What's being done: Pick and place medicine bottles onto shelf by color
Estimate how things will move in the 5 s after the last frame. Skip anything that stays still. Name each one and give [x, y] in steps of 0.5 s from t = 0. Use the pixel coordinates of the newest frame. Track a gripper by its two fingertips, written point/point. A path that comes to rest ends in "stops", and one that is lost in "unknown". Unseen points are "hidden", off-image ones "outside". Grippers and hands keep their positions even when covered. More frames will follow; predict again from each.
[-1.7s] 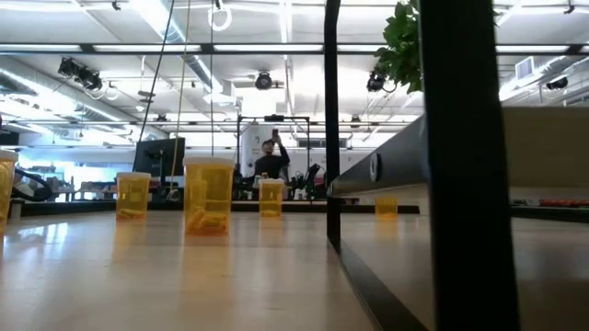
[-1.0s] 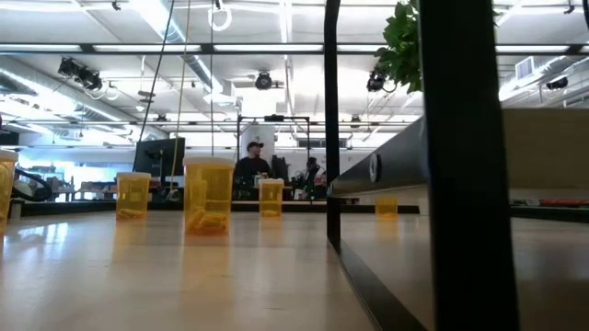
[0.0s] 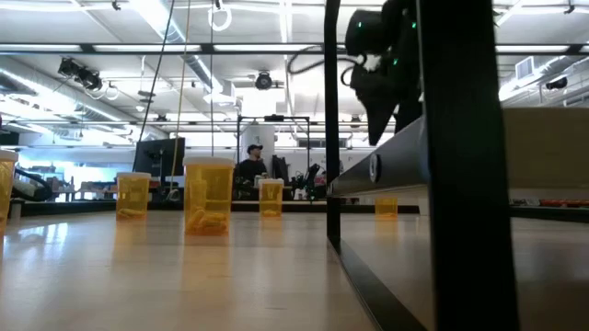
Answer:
amber pill bottle with white cap: [387, 199] [387, 199] [387, 199] [387, 199] [387, 199] [386, 199] [389, 197] [433, 168] [503, 81] hidden hidden
robot's right gripper: [376, 145]/[398, 151] [370, 172]/[398, 174] [373, 162]/[401, 165] [375, 171]/[403, 173] [373, 187]/[402, 189] [374, 187]/[399, 189] [380, 187]/[398, 188] [428, 148]/[435, 155] outside/[560, 59] outside outside

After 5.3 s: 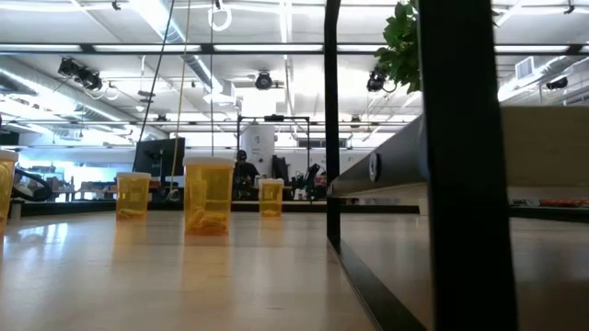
amber pill bottle with white cap: [208, 196] [208, 196] [208, 196] [208, 196] [208, 196] [208, 196] [208, 196] [222, 194] [239, 192] [244, 193] [246, 196]
robot's left gripper: outside outside outside [217, 71]/[192, 33] [207, 146]/[177, 127] [216, 174]/[191, 158] [220, 193]/[197, 184] [220, 190]/[208, 185] [234, 137]/[225, 121] [261, 48]/[258, 34] [252, 125]/[240, 94]

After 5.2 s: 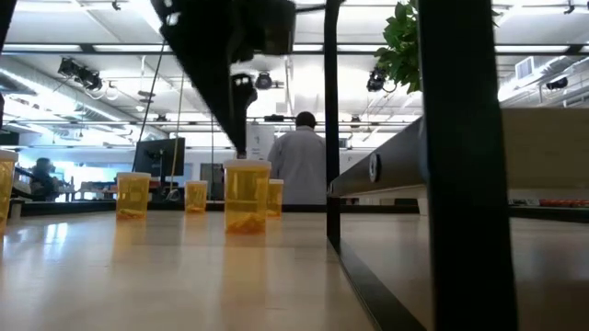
amber pill bottle with white cap: [247, 197] [247, 197] [247, 197] [245, 196] [242, 196] [241, 197] [239, 197] [267, 158] [314, 94] [362, 29] [406, 24]
robot's left gripper: [242, 153]/[229, 130] [268, 170]/[263, 156] [262, 184]/[256, 175] [261, 182]/[257, 176] [258, 183]/[252, 173] [254, 184]/[244, 177] [249, 197]/[240, 193] [255, 170]/[250, 162] [297, 76]/[297, 57] [351, 14]/outside [407, 28]/outside

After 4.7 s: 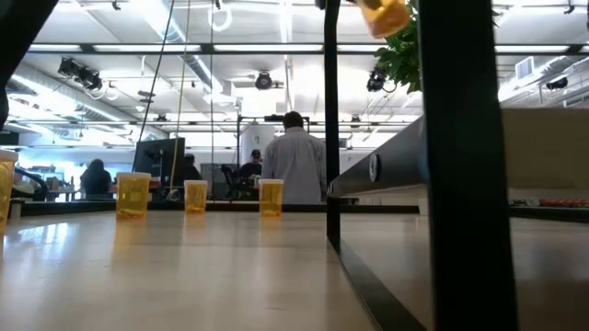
amber pill bottle with white cap: [381, 4] [422, 37] [437, 66] [426, 96] [420, 109] [418, 110] hidden hidden hidden hidden hidden
wooden shelf with black metal frame: [469, 152] [469, 152] [469, 152] [465, 152] [462, 152] [458, 152] [449, 152] stops
robot's left gripper: [379, 7]/outside [427, 49]/[443, 17] [449, 82]/[473, 48] [435, 129]/[452, 106] [433, 135]/[453, 108] [432, 127]/[453, 98] [431, 102]/[450, 63] [434, 103]/[457, 64] [450, 63]/[482, 11] outside outside

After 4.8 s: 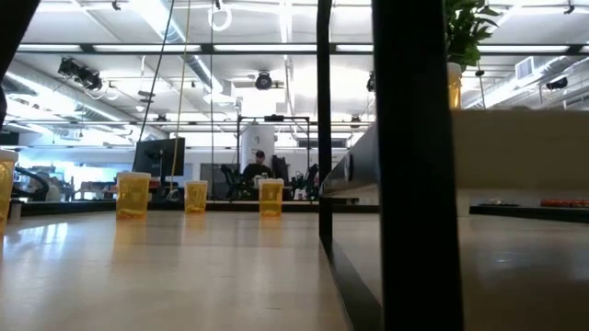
robot's right gripper: outside outside outside [442, 51]/[442, 51] [445, 72]/[445, 72] [443, 77]/[443, 77] [425, 45]/[425, 45] [414, 54]/[414, 54] [425, 64]/[425, 64] [429, 88]/[429, 88] [438, 123]/[438, 123]

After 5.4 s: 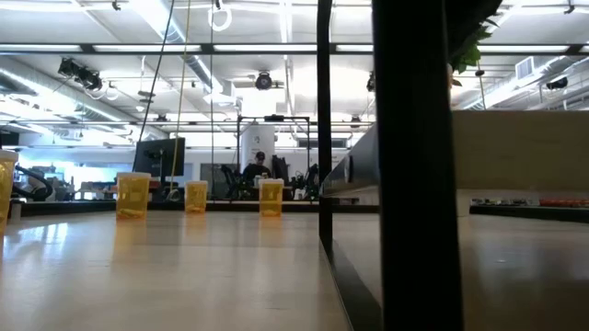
amber pill bottle with white cap: [0, 192] [0, 192] [0, 192] [0, 192] [0, 192] [0, 192] [1, 191] [2, 191] [54, 190] [149, 176] [234, 177]
robot's left gripper: outside outside outside [58, 50]/[35, 28] [6, 136]/outside outside outside outside [51, 181]/[46, 172] [154, 170]/[157, 157] [259, 165]/[262, 156]
robot's right gripper: [410, 94]/[410, 94] [408, 50]/[407, 53] outside outside outside outside outside outside outside outside outside

